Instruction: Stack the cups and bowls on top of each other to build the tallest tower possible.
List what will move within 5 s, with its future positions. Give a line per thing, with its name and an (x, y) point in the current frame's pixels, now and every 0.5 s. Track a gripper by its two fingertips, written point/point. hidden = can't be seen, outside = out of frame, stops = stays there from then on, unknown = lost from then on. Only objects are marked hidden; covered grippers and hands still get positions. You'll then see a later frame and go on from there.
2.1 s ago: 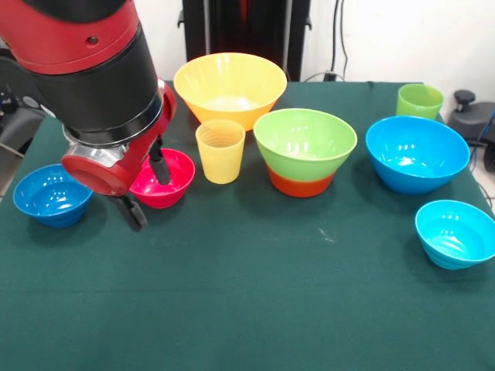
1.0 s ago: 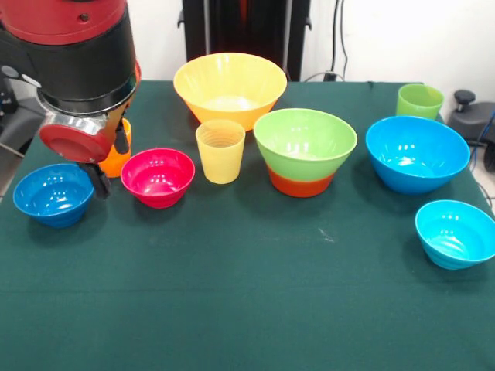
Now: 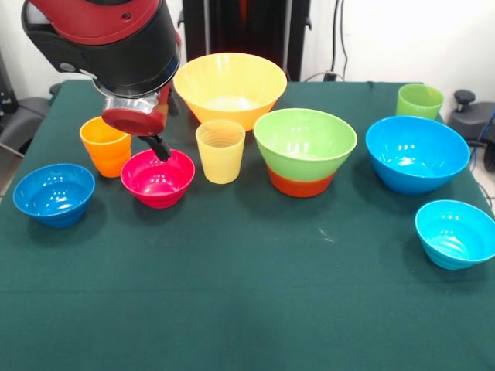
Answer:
gripper: (176, 115)/(169, 147) (172, 136)/(164, 166) (182, 146)/(175, 175) (199, 155)/(194, 183) (207, 165)/(203, 191) (192, 164)/(186, 190) (173, 164)/(167, 189) (170, 186)/(163, 210) (169, 198)/(161, 222) (174, 196)/(166, 220) (185, 193)/(182, 217)

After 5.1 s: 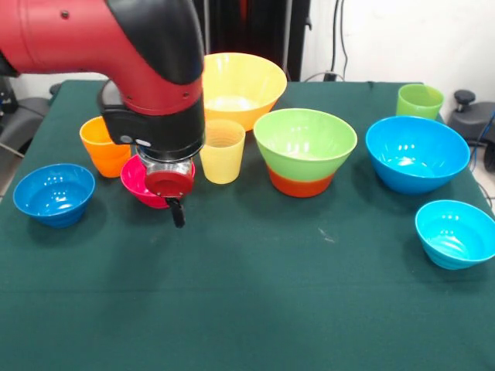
gripper: (186, 193)/(183, 216) (185, 189)/(184, 212) (192, 170)/(193, 194) (193, 162)/(193, 188) (145, 180)/(142, 205) (113, 180)/(109, 204) (127, 182)/(125, 207) (135, 181)/(135, 206) (131, 164)/(130, 189) (122, 149)/(119, 173) (134, 137)/(129, 160)

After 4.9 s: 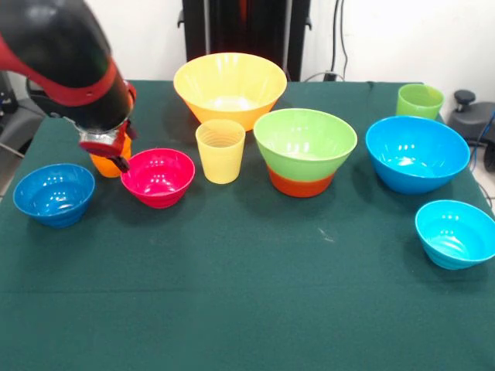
pink bowl: (158, 178) (147, 175) (138, 182) (157, 182) (186, 182) (189, 178) (180, 173) stops
gripper: (136, 140)/(130, 163) (130, 147)/(123, 170) (138, 186)/(128, 207) (159, 188)/(149, 208) (188, 189)/(180, 208) (195, 186)/(189, 204) (208, 143)/(209, 163) (238, 106)/(242, 128) (218, 95)/(221, 116) (180, 114)/(177, 136) (166, 139)/(161, 160)

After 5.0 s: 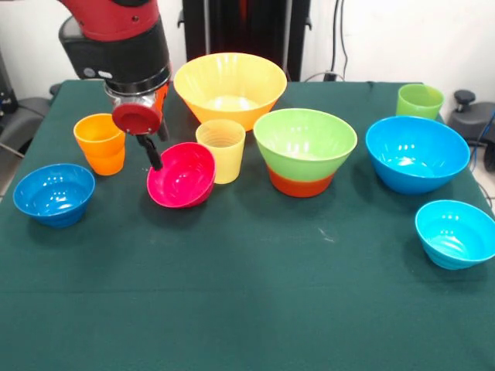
gripper: (168, 141)/(164, 162) (183, 146)/(180, 167) (186, 142)/(185, 164) (171, 130)/(172, 152) (173, 128)/(174, 151) (165, 122)/(165, 145) (166, 119)/(166, 141) (167, 115)/(166, 137) (154, 117)/(150, 137) (161, 122)/(156, 141) (195, 124)/(190, 141)

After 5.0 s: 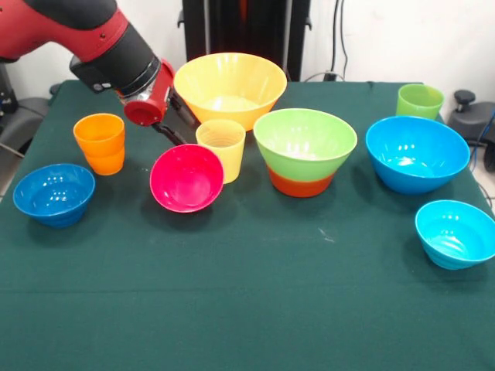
pink bowl: (186, 178) (185, 178) (191, 180) (186, 178) (188, 180) (186, 189) (186, 189) (186, 189) (186, 189) (171, 208) (160, 223)
yellow cup: (220, 151) (220, 151) (220, 151) (220, 151) (220, 151) (220, 151) (220, 151) (220, 151) (218, 151) (206, 163) (197, 181)
gripper: (191, 124)/(187, 142) (198, 121)/(192, 138) (200, 121)/(194, 137) (203, 120)/(197, 136) (201, 121)/(195, 137) (197, 126)/(189, 141) (204, 135)/(197, 149) (217, 144)/(210, 157) (219, 149)/(212, 161) (203, 174)/(198, 182) (203, 186)/(204, 191)

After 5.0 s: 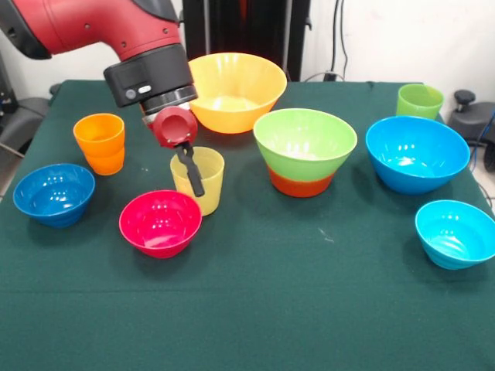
yellow cup: (197, 181) (197, 181) (203, 173) (219, 161) (214, 164) (214, 124) (242, 64) (257, 40) (261, 29) (274, 24) (275, 13)
gripper: (204, 187)/(204, 191) (215, 179)/(213, 188) (224, 168)/(217, 178) (212, 166)/(212, 166) (213, 162)/(213, 162) (212, 115)/(212, 115) (254, 61)/(254, 61) (267, 34)/(267, 34) (264, 29)/(264, 29) (280, 23)/(280, 23) (273, 12)/(273, 12)

